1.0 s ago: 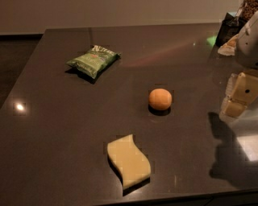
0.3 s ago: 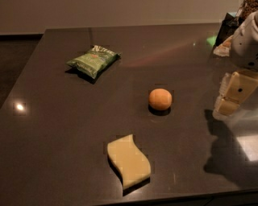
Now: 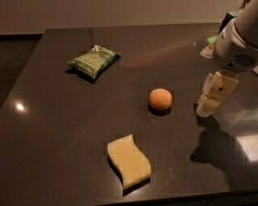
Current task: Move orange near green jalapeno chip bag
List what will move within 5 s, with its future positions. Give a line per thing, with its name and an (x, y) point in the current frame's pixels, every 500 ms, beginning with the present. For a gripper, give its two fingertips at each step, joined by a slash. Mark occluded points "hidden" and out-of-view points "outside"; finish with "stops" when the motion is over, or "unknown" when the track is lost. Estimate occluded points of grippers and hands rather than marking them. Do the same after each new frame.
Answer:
orange: (160, 99) (160, 99) (160, 99) (160, 99) (160, 99) (160, 98) (155, 91) (146, 82) (135, 72) (128, 69) (123, 68)
robot gripper: (202, 114)/(202, 54) (184, 115)/(186, 60) (171, 119)/(173, 68) (163, 121)/(164, 73) (157, 120)/(159, 79) (158, 110)/(159, 85) (153, 99)/(154, 82) (144, 89)/(146, 74) (132, 79)/(135, 66) (124, 75)/(127, 63) (119, 74)/(122, 62)

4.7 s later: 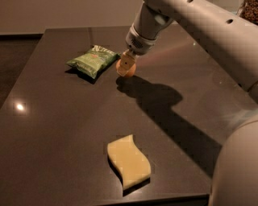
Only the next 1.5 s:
orange: (126, 68) (122, 69) (118, 69) (116, 70)
robot gripper: (121, 74)/(125, 62) (117, 75)/(121, 62) (113, 76)/(117, 61) (110, 77)/(114, 61)

